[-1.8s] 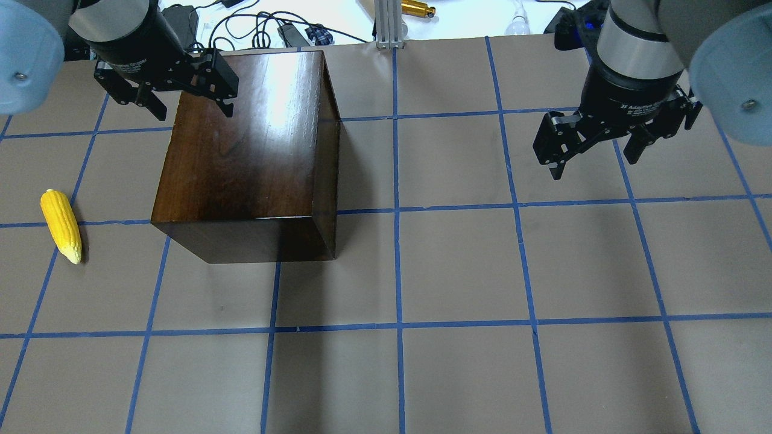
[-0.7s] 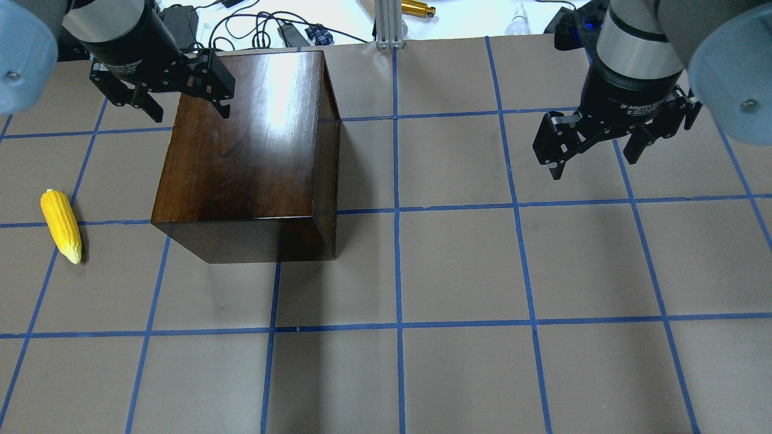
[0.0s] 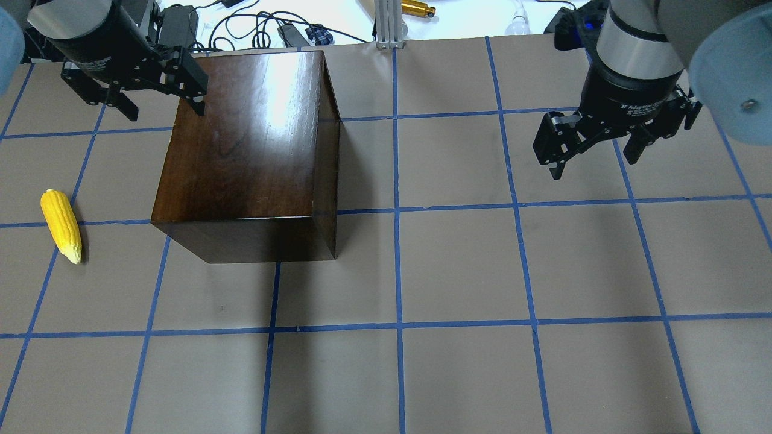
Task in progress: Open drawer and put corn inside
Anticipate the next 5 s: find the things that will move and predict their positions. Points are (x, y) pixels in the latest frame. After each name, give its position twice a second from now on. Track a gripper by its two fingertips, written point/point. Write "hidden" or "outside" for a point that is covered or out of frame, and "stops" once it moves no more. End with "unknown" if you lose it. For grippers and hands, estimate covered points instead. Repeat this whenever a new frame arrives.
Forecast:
robot's left gripper: (138, 116)/(199, 110) (40, 119)/(100, 111) (12, 129)/(65, 128) (52, 148)/(97, 147) (85, 155)/(123, 151) (120, 151)/(151, 141) (136, 149)/(165, 138) (144, 153)/(173, 142) (156, 155)/(183, 145) stops

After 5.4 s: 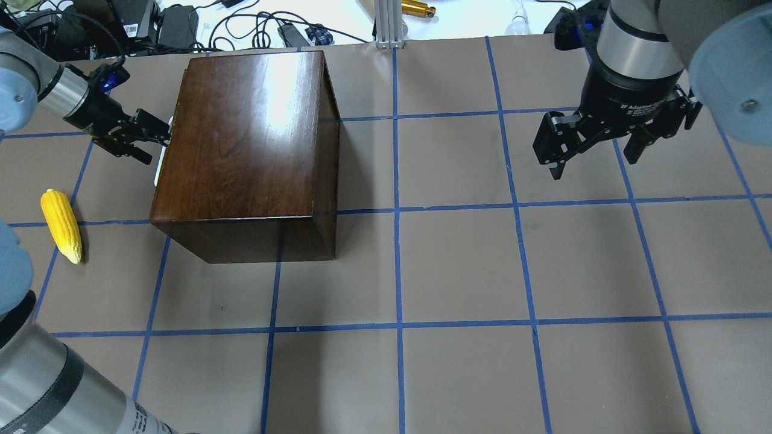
wooden drawer: (218, 156) (207, 156) (196, 157) (186, 158) (175, 159) (165, 159) (155, 160) stops
robot's left gripper: (153, 161)/(180, 150) (137, 164)/(164, 153) (122, 167)/(149, 155) (109, 169)/(137, 157) (100, 171)/(129, 159) (91, 174)/(119, 162) (80, 176)/(109, 164) (69, 172)/(98, 160) (17, 166)/(55, 158) (1, 187)/(44, 181) (24, 203)/(64, 199)

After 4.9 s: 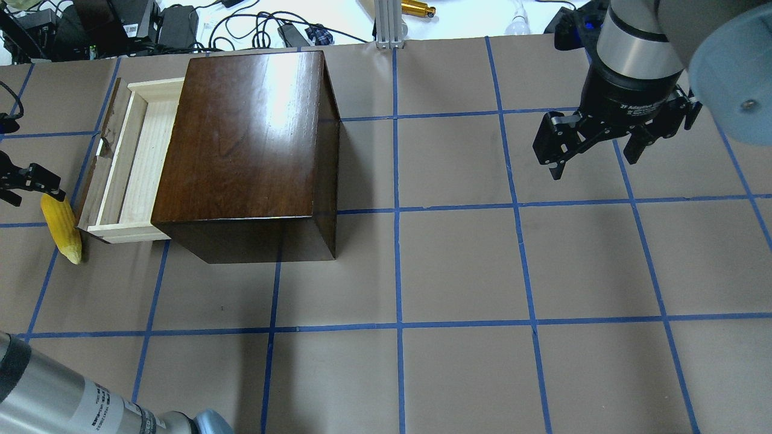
yellow corn cob: (62, 225) (62, 225) (62, 225) (60, 228) (58, 231) (57, 230) (44, 215) (24, 162) (53, 141) (98, 135) (136, 151)
robot's left gripper: (22, 202)/(62, 197) (42, 214)/(79, 209) (50, 219)/(87, 214) (53, 218)/(85, 214) (63, 218)/(81, 216) (63, 217)/(80, 215) (58, 198)/(62, 198) (44, 158)/(46, 158) (99, 133)/(101, 133) (128, 134)/(132, 133) (102, 127)/(144, 123)

